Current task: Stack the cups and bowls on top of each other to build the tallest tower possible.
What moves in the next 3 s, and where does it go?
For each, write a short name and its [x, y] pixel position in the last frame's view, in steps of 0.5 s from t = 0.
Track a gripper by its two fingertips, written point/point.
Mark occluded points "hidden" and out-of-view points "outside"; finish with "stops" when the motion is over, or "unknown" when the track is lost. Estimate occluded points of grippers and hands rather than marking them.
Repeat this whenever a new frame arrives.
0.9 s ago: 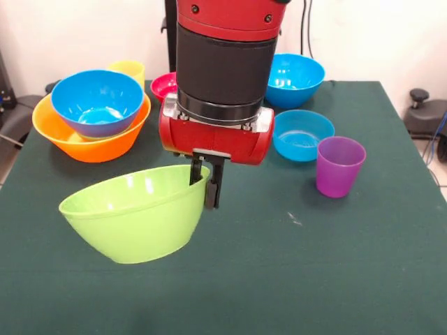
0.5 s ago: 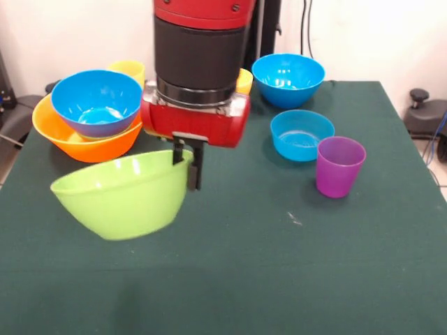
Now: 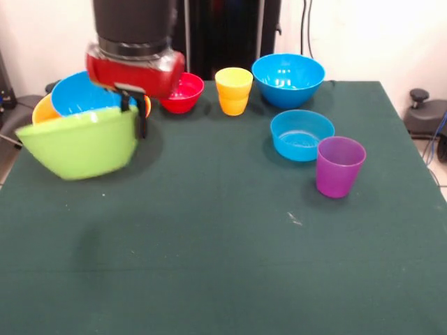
light green bowl: [79, 142] [42, 103] [38, 93] [42, 87] [48, 82] [55, 76] [58, 73]
black two-finger robot gripper: [125, 134]/[141, 137] [84, 98]/[99, 101] [80, 88]/[95, 91] [86, 82]/[100, 85] [92, 77]/[106, 80] [100, 71]/[114, 74] [103, 68]/[117, 71]

